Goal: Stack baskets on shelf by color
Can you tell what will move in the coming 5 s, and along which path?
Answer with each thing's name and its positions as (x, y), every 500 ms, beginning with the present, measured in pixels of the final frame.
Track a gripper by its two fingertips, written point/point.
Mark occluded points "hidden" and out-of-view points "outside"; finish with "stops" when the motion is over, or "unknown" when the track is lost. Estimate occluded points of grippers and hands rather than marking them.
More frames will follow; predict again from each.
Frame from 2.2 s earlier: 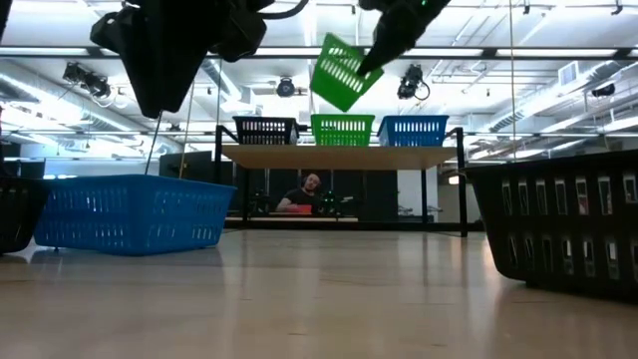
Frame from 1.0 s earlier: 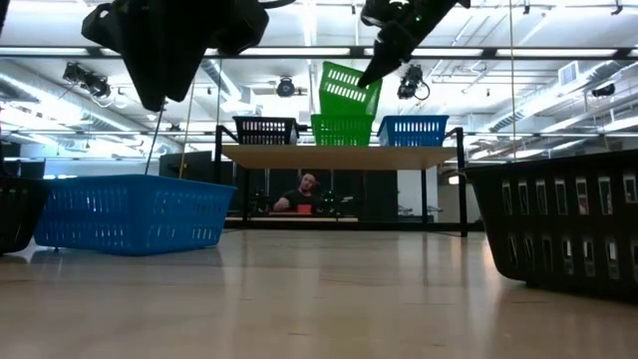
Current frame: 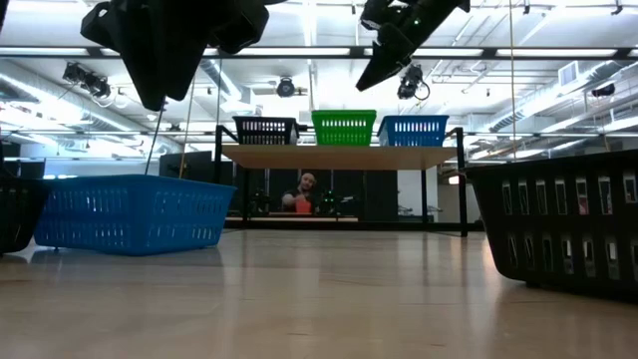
blue plastic basket: (132, 213) (132, 213) (132, 213) (223, 158) (304, 51) (364, 40) (394, 56) (408, 84) (410, 90) (410, 104) (410, 124)
robot's left gripper: (151, 113)/(173, 102) (148, 140)/(186, 134) (187, 220)/(219, 226) (254, 145)/(255, 144) (311, 18)/(312, 18) (377, 7)/(377, 6) (410, 44)/(410, 44) (418, 73)/(418, 73) (422, 75)/(422, 75) (422, 84)/(425, 83) (405, 48)/(410, 46)
robot's right gripper: (357, 86)/(359, 88) (399, 16)/(400, 28) outside/(461, 4) outside/(484, 3) (473, 3)/(474, 18) (493, 22)/(500, 36) (493, 21)/(503, 36) (494, 20)/(505, 36) (494, 20)/(505, 36) (494, 21)/(505, 36) (487, 20)/(494, 35)

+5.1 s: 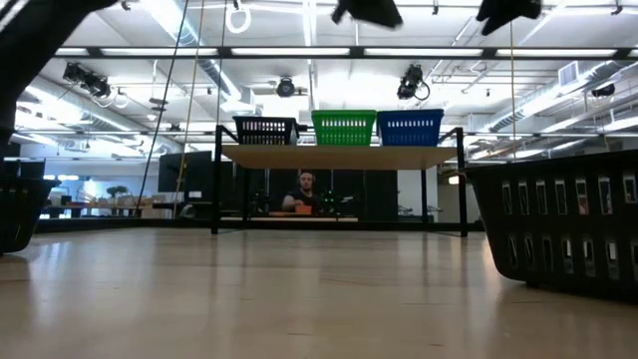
black plastic basket: (573, 223) (573, 223) (573, 223) (573, 223) (573, 223) (573, 223) (573, 223) (573, 223) (573, 223) (573, 223) (558, 196)
robot's left gripper: (398, 28)/(403, 24) outside outside outside outside outside outside outside (410, 13)/outside (469, 98)/(510, 49) (465, 212)/(512, 181)
robot's right gripper: (478, 21)/(483, 34) (423, 75)/(424, 80) (422, 113)/(422, 116) (433, 116)/(433, 116) (439, 118)/(439, 118) (444, 110)/(442, 110) (448, 83)/(447, 86) (511, 27)/(506, 37) outside/(544, 18) outside/(573, 14) outside/(578, 12)

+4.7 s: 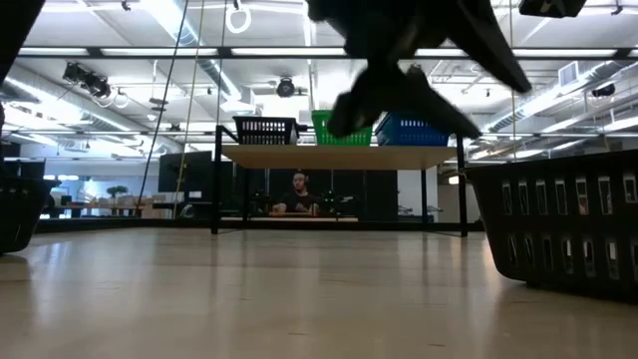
black plastic basket: (573, 223) (548, 177) (447, 197) (341, 213) (329, 216) (323, 218) (319, 210) (315, 201) (311, 157) (305, 82) (295, 42)
robot's left gripper: (480, 139)/(526, 92) (416, 236)/(452, 221) (377, 218)/(383, 215) (287, 189)/(288, 189) (294, 147)/(297, 146) (331, 123)/(350, 102) (336, 169)/(362, 156) (329, 215)/(344, 213) (329, 120)/(330, 120) (310, 56)/(311, 56) outside
robot's right gripper: outside/(578, 12) outside/(575, 16) outside/(559, 26) outside/(542, 33) outside/(541, 34) outside/(542, 34) outside/(546, 34) outside/(548, 32) (572, 2)/(546, 35) (568, 4)/(542, 36) (567, 5)/(540, 36)

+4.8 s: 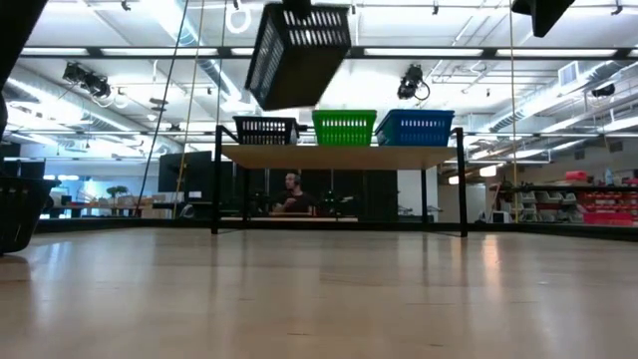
black plastic basket: (298, 56) (290, 22) (284, 49) (274, 62) (262, 65) (265, 81) (266, 95) (264, 110) (263, 113) (264, 111) (269, 111)
robot's left gripper: (304, 23)/(305, 22) outside (280, 40)/(280, 40) (272, 44)/(272, 44) (256, 38)/(256, 38) (263, 61)/(263, 60) (261, 89)/(261, 89) (258, 91)/(257, 90) (258, 91)/(258, 90) stops
robot's right gripper: (568, 4)/(541, 36) (563, 7)/(537, 38) (560, 9)/(540, 39) (542, 18)/(531, 43) (531, 24)/(524, 45) stops

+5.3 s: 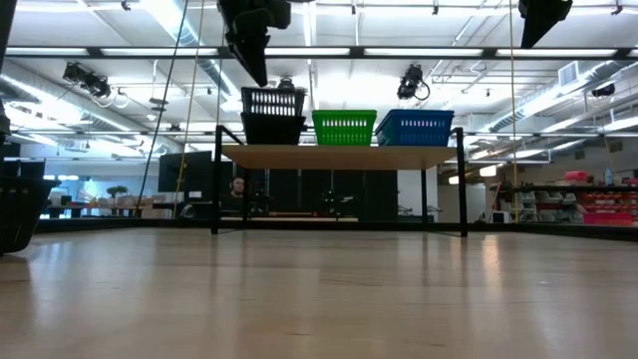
black plastic basket: (273, 113) (273, 120) (273, 122) (273, 124) (273, 127) (273, 127) (272, 127) (272, 123) (272, 118) (271, 114) (274, 123)
robot's left gripper: (265, 86)/(266, 85) (272, 97)/(273, 96) (251, 103)/(251, 102) (242, 104)/(242, 103) (277, 77)/(280, 76) (266, 111)/(268, 110) (246, 114)/(247, 113) (234, 115)/(234, 115) (256, 89)/(256, 89) (251, 119)/(251, 118) (256, 112)/(256, 112)

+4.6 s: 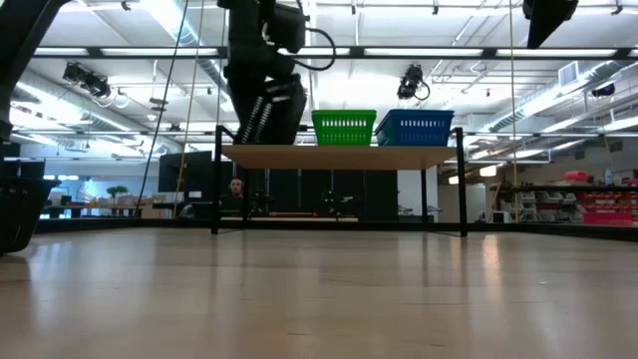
black plastic basket: (271, 113) (274, 125) (276, 132) (276, 132) (276, 132) (276, 131) (276, 131) (268, 126) (255, 121) (254, 123) (267, 127)
black plastic basket: (273, 117) (275, 128) (276, 134) (276, 134) (276, 134) (276, 133) (276, 133) (268, 129) (256, 124) (255, 126) (267, 130)
wooden shelf with black frame: (339, 168) (339, 168) (339, 168) (339, 168) (339, 168) (338, 168) (336, 168) (331, 168) (326, 168) stops
robot's left gripper: (245, 126)/(245, 125) (261, 106)/(261, 106) (276, 84)/(277, 83) (271, 93)/(282, 87) (265, 108)/(266, 105) (270, 127)/(271, 126) (272, 126)/(273, 126) (277, 114)/(279, 114) (276, 109)/(278, 109) (279, 109)/(283, 109) (283, 109)/(294, 106)
robot's right gripper: (537, 26)/(533, 49) (537, 26)/(533, 49) (537, 26)/(532, 49) (530, 22)/(526, 46) (529, 21)/(524, 45) (525, 23)/(522, 46) (522, 24)/(522, 47) (521, 28)/(513, 47) (524, 29)/(509, 47) stops

